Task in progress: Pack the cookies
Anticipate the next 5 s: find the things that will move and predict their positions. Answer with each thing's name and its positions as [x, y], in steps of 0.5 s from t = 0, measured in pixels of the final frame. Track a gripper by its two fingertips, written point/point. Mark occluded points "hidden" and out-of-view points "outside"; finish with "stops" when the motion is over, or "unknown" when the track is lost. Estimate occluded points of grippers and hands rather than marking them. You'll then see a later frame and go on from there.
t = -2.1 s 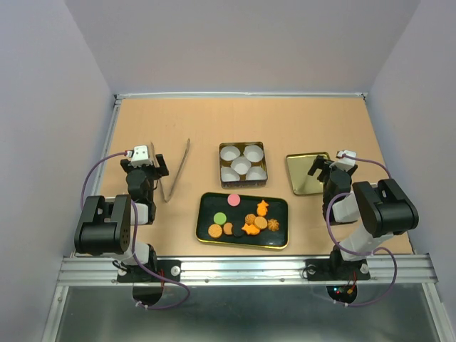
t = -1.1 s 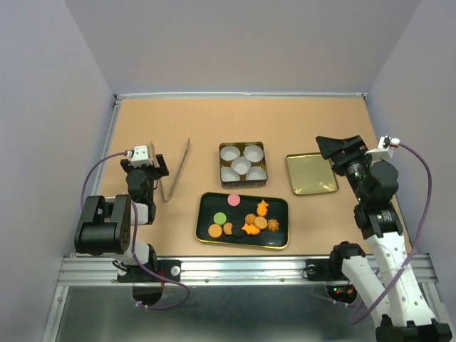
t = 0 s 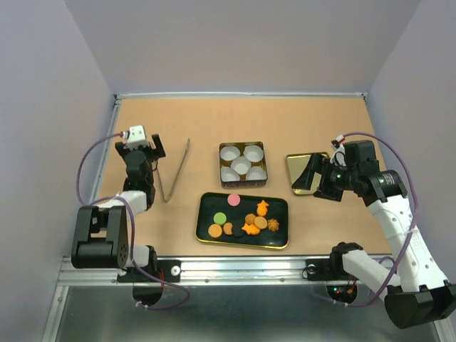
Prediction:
metal tongs: [170, 172] [170, 172] [170, 172] [170, 172] [170, 172] [170, 171] [170, 166] [170, 158] [175, 157] [188, 180] [201, 204]
robot's left gripper: [130, 144]/[154, 139] [143, 125]/[165, 118] [146, 180]/[168, 170] [153, 193]/[175, 185] [159, 195]/[181, 190] [160, 190]/[181, 187] [167, 183]/[174, 182] [166, 173]/[171, 172] [170, 180]/[176, 178] [198, 195]/[204, 195] [198, 224]/[204, 225]
robot's right gripper: [293, 186]/[312, 194] [288, 179]/[306, 190] [287, 181]/[303, 192] [288, 184]/[305, 194] [289, 186]/[307, 196] [290, 187]/[308, 196] [289, 187]/[308, 197] [293, 171]/[312, 183] [289, 144]/[305, 158] [247, 151]/[262, 159] [261, 151]/[277, 158]

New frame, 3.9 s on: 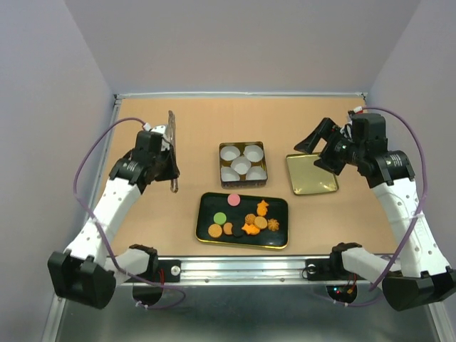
metal tongs: [172, 150] [184, 174] [197, 198] [208, 218] [213, 226] [215, 232] [214, 231] [217, 228] [221, 226] [223, 225] [224, 224]
robot's left gripper: [172, 173]/[178, 172] [186, 191]/[192, 191] [202, 219]/[208, 220] [198, 241]/[204, 243] [200, 242]/[207, 244] [203, 245]/[213, 248] [200, 244]/[211, 247] [204, 243]/[216, 247] [203, 242]/[215, 246] [212, 240]/[222, 244] [213, 239]/[222, 242]
robot's right gripper: [295, 147]/[313, 161] [259, 147]/[274, 157] [254, 147]/[270, 153] [268, 172]/[286, 179] [273, 176]/[291, 184] [274, 180]/[293, 188] stops

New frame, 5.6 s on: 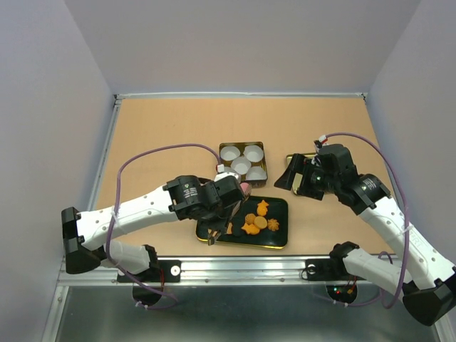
metal tongs: [229, 213] [229, 183] [222, 164] [224, 166] [224, 165] [219, 170] [215, 176] [210, 181] [204, 196] stops
pink round cookie: [244, 189] hidden hidden hidden hidden hidden hidden [227, 156] stops
robot's left gripper: [216, 227]/[225, 230] [217, 195]/[227, 197] [211, 176]/[220, 178] [214, 177]/[223, 178] [215, 175]/[223, 177] [213, 175]/[225, 178] [213, 165]/[226, 167] [198, 166]/[212, 168] [183, 183]/[194, 185] [193, 197]/[206, 200] [209, 198]/[218, 202]
robot's right gripper: [275, 184]/[295, 191] [275, 184]/[295, 191] [275, 185]/[295, 192] [275, 186]/[296, 193] [277, 187]/[297, 193] [277, 186]/[297, 193] [277, 186]/[297, 194] [276, 186]/[296, 195] [273, 184]/[293, 195] [263, 182]/[281, 193] [277, 180]/[294, 193]

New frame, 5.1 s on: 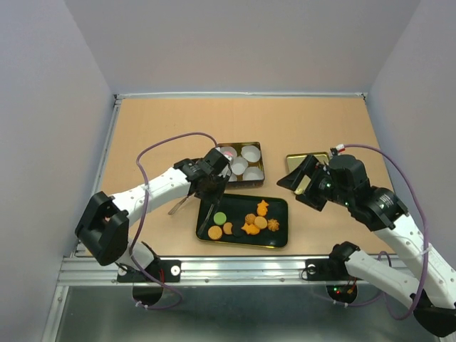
metal tongs: [204, 197] [203, 196] [200, 184] [202, 157] [189, 136] [190, 130] [197, 132] [199, 136] [191, 128] [224, 86] [235, 80]
robot's left gripper: [209, 199]/[218, 203] [212, 203]/[216, 204] [217, 191]/[218, 192] [215, 165]/[216, 166] [198, 142]/[199, 142] [205, 144]/[206, 144] [204, 142]/[205, 143] [197, 135]/[198, 136] [187, 123]/[207, 146] [159, 122]/[191, 138] [199, 116]/[227, 122]
robot's right gripper: [280, 181]/[296, 195] [288, 187]/[305, 201] [284, 179]/[303, 192] [242, 124]/[258, 140] [218, 98]/[222, 129] [208, 96]/[211, 131] [197, 117]/[203, 152] [199, 139]/[201, 145] [195, 133]/[196, 141] [213, 97]/[213, 104] [229, 101]/[229, 107]

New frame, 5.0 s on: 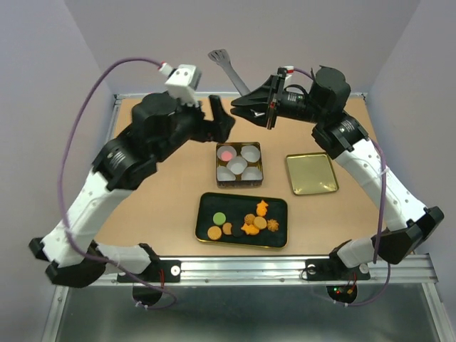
metal tongs: [235, 80] [239, 81] [239, 83] [238, 85] [239, 85] [240, 87] [239, 92] [238, 95] [250, 102] [269, 147] [269, 193]
robot's left gripper: [207, 115]/[235, 120] [219, 112]/[230, 104] [218, 97]/[223, 87] [229, 80]/[232, 70] [241, 65]/[241, 61] [244, 59]/[244, 56] [240, 71]/[240, 68] [240, 76]/[240, 71] [228, 96]/[232, 80] [188, 117]/[199, 107] [180, 150]/[196, 142]
robot's right gripper: [230, 103]/[230, 109] [236, 108]/[235, 113] [237, 115]/[237, 119] [237, 117]/[236, 121] [233, 118]/[233, 122] [230, 109]/[231, 130] [222, 111]/[223, 120] [222, 115]/[222, 118] [228, 115]/[228, 118] [266, 168]/[269, 169] [257, 224]/[263, 226]

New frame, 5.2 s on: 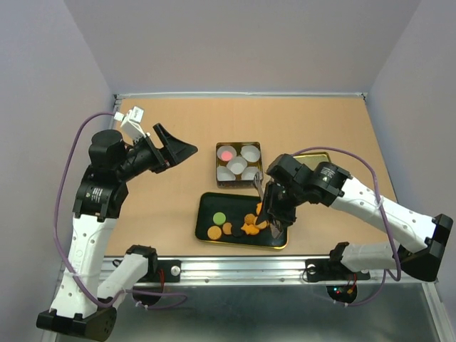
metal tongs: [266, 204] [256, 215] [262, 223] [262, 226] [258, 226] [245, 215] [237, 192] [236, 170] [241, 163] [251, 163] [253, 162]
robot's left gripper: [181, 155]/[197, 148] [183, 163]/[200, 158] [182, 170]/[200, 166] [176, 172]/[196, 167] [175, 173]/[195, 168] [174, 167]/[195, 163] [176, 161]/[198, 158] [175, 150]/[199, 149] [173, 148]/[198, 148] stops
robot's right gripper: [256, 223]/[267, 228] [247, 232]/[260, 237] [250, 241]/[264, 246] [252, 245]/[264, 250] [249, 245]/[256, 247] [239, 239]/[245, 241] [225, 215]/[231, 217] [225, 178]/[231, 181] [233, 174]/[239, 176] [243, 180]/[248, 182] [243, 178]/[248, 180]

